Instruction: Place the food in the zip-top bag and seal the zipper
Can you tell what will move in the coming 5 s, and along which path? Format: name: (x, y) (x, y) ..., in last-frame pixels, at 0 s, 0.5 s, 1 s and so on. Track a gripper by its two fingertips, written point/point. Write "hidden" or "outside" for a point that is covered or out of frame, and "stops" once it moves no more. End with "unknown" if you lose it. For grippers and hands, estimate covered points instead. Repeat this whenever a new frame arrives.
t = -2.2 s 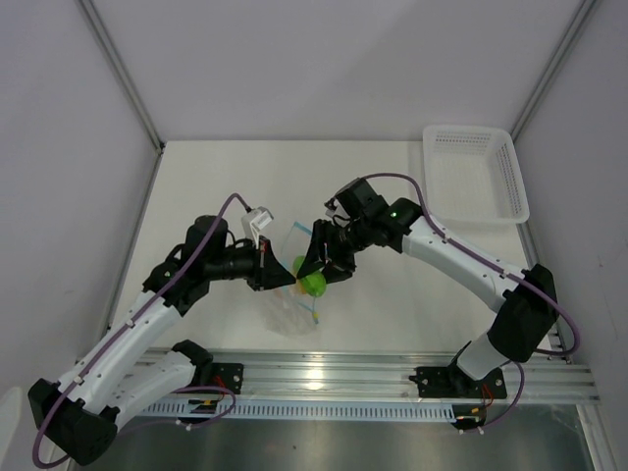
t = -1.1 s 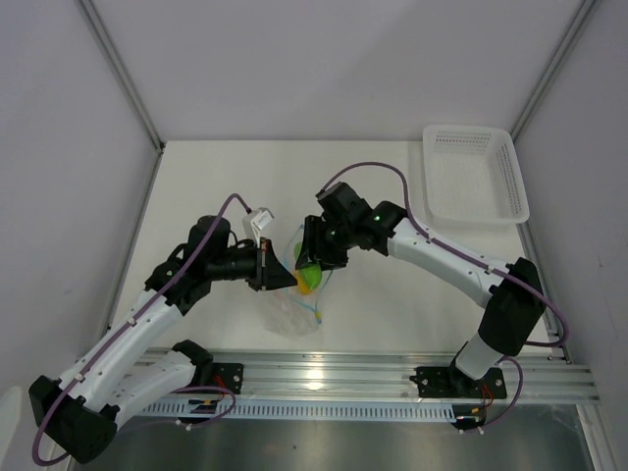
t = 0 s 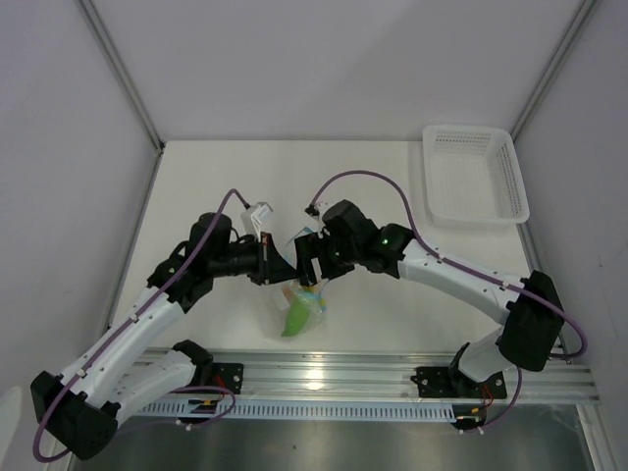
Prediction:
clear zip-top bag with blue zipper: (300, 287) (306, 276) (312, 267) (313, 262) (310, 263) (323, 268) (333, 305) (340, 334) (349, 343) (353, 350) (350, 339)
green toy vegetable: (297, 315) (305, 309) (312, 302) (316, 297) (317, 298) (334, 299) (344, 331) (349, 356) (358, 363) (362, 364) (363, 348)
orange toy fruit: (308, 284) (311, 276) (315, 267) (317, 262) (312, 265) (323, 264) (330, 294) (336, 319) (344, 326) (341, 331) (333, 326)
reddish toy food piece: (287, 293) (295, 289) (300, 282) (303, 277) (303, 276) (321, 275) hidden hidden hidden hidden hidden
robot's left gripper: (298, 273)/(298, 273) (299, 271)/(299, 271) (304, 257)/(304, 257) (306, 252)/(306, 252) (307, 251)/(307, 251) (293, 244)/(311, 249) (309, 248)/(314, 284) (343, 273)/(330, 315) (363, 286)/(348, 320) (358, 303)/(346, 326) (346, 312)/(346, 312)
robot's right gripper: (295, 282)/(320, 273) (309, 269)/(338, 255) (332, 291)/(349, 281) (320, 293)/(337, 281) (328, 280)/(328, 280) (342, 265)/(342, 265) (346, 298)/(346, 298) (354, 319)/(354, 319) (358, 325)/(358, 325) (361, 319)/(361, 319) (360, 311)/(363, 304)

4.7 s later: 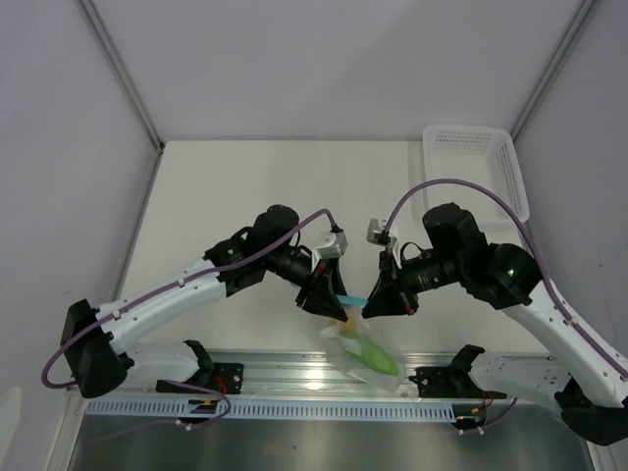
clear zip-top bag with blue zipper: (362, 346) (340, 333) (323, 323) (321, 322) (320, 325) (316, 331) stops
green toy vegetable: (371, 354) (357, 342) (346, 333) (343, 333) (344, 337) stops
orange toy fruit: (346, 326) (322, 326) (304, 327) (301, 327) (303, 329) (302, 332) (302, 332) (301, 332) (301, 334) stops
robot's left gripper: (352, 309)/(348, 319) (339, 308)/(339, 308) (328, 303)/(328, 303) (327, 304)/(327, 304) (326, 298)/(331, 312) (342, 290)/(345, 302) (347, 293)/(348, 299) (348, 296)/(349, 298) stops
robot's right gripper: (363, 311)/(363, 311) (355, 313)/(369, 292) (352, 299)/(367, 282) (353, 292)/(354, 291) (351, 298)/(351, 298) (348, 307)/(348, 307) (347, 306)/(347, 306) (347, 305)/(347, 305) (346, 305)/(346, 305) (345, 304)/(345, 304) (346, 299)/(346, 299)

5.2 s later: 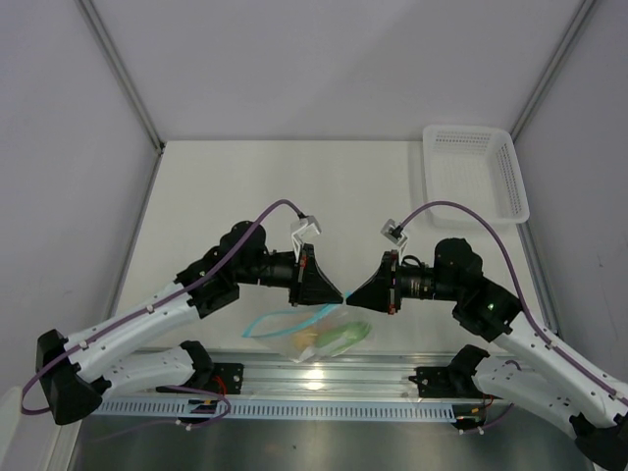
robot's left gripper: (343, 299)/(343, 299) (337, 306)/(337, 306) (336, 307)/(336, 307) (336, 307)/(336, 307) (336, 307)/(336, 307) (336, 306)/(336, 307) (336, 298)/(336, 299) (333, 302)/(333, 302) (333, 303)/(333, 303) (332, 300)/(332, 301) (330, 297)/(330, 297)
robot's right gripper: (347, 298)/(347, 298) (343, 299)/(343, 298) (341, 314)/(343, 307) (344, 312)/(347, 303) (334, 321)/(335, 319) (333, 314)/(333, 314) (338, 297)/(338, 297) (335, 309)/(336, 304) (329, 323)/(329, 318) (326, 311)/(326, 311) (331, 298)/(331, 298)

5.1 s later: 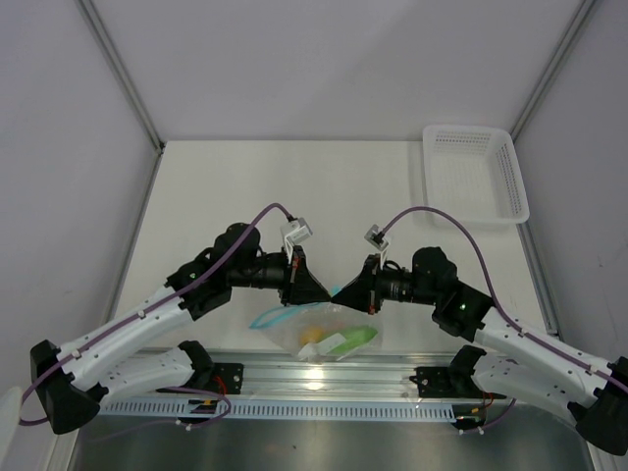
robot's right gripper: (332, 297)/(332, 297) (329, 298)/(329, 298) (325, 302)/(326, 300) (331, 285)/(333, 280) (329, 289)/(330, 286) (327, 293)/(327, 293) (328, 288)/(328, 288) (335, 278)/(335, 278) (339, 273)/(339, 273) (324, 295)/(327, 290) (320, 298)/(320, 298)

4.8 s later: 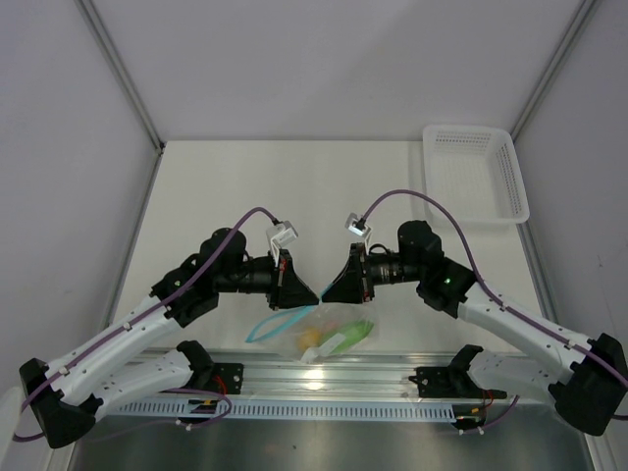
clear zip-top bag with blue zipper: (316, 328) (316, 326) (316, 320) (312, 313) (305, 318) (301, 324) (299, 332) (300, 334) (300, 332) (302, 325) (307, 315)
green toy vegetable: (347, 336) (347, 333) (347, 326) (335, 315) (325, 316) (322, 319) (324, 324) (325, 327) (323, 326) (323, 321) (327, 318)
orange toy fruit: (309, 340) (309, 340) (310, 338) (299, 331) (291, 336) (289, 341) (289, 342) (290, 343) (290, 343) (289, 337) (293, 329)
reddish toy food piece: (327, 328) (326, 327) (324, 325) (312, 319) (302, 321) (299, 325) (301, 328) (302, 329) (301, 327) (301, 324) (304, 317)
robot's left gripper: (318, 299)/(318, 299) (318, 298)/(318, 298) (318, 293)/(318, 293) (310, 295)/(310, 295) (297, 305)/(297, 305) (292, 313)/(292, 313) (294, 315)/(294, 315) (297, 317)/(297, 317) (296, 317)/(296, 317) (289, 310)/(289, 310) (281, 311)/(281, 311)
robot's right gripper: (322, 297)/(322, 295) (321, 295)/(321, 295) (334, 275)/(334, 275) (338, 269)/(338, 269) (343, 262)/(343, 262) (331, 274)/(337, 264) (313, 297)/(313, 282) (311, 310)/(312, 298) (311, 303)/(311, 303) (316, 289)/(316, 289) (326, 279)/(326, 279)

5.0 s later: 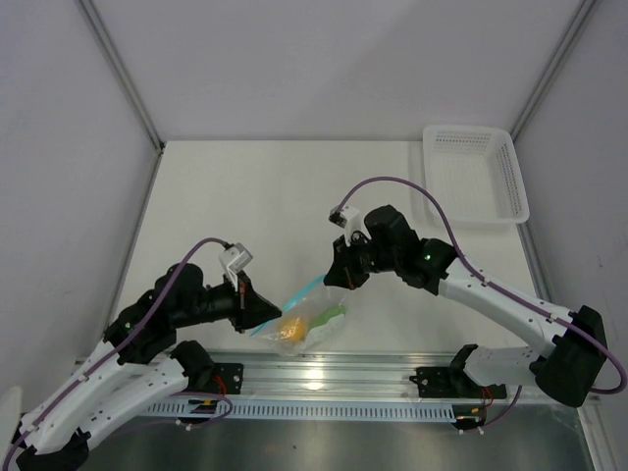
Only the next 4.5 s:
clear zip-top bag with blue zipper: (306, 316) (314, 311) (319, 309) (319, 309) (313, 298) (307, 260) (306, 209) (307, 201) (312, 202) (312, 202)
green toy vegetable: (327, 318) (333, 315) (337, 313) (338, 313) (332, 321) (319, 285) (300, 228) (311, 215) (318, 216) (318, 216)
orange toy fruit: (292, 330) (300, 325) (304, 323) (304, 323) (301, 313) (288, 277) (289, 213) (298, 198) stops
reddish toy food piece: (303, 318) (309, 312) (312, 309) (312, 309) (312, 309) (287, 280) (284, 233) (288, 214) stops
robot's left gripper: (281, 311)/(281, 311) (278, 313)/(278, 313) (274, 315)/(274, 316) (271, 315)/(272, 317) (245, 298)/(266, 315) (236, 296)/(255, 317) (240, 307)/(256, 329) (240, 307)/(256, 328) (247, 304)/(266, 319) (266, 286)/(291, 293)
robot's right gripper: (326, 280)/(326, 280) (337, 276)/(337, 276) (342, 275)/(342, 275) (341, 276)/(341, 276) (337, 269)/(337, 269) (327, 225)/(327, 225) (334, 189)/(334, 189) (343, 194)/(345, 196) (340, 183)/(363, 194) (357, 201)/(389, 203)

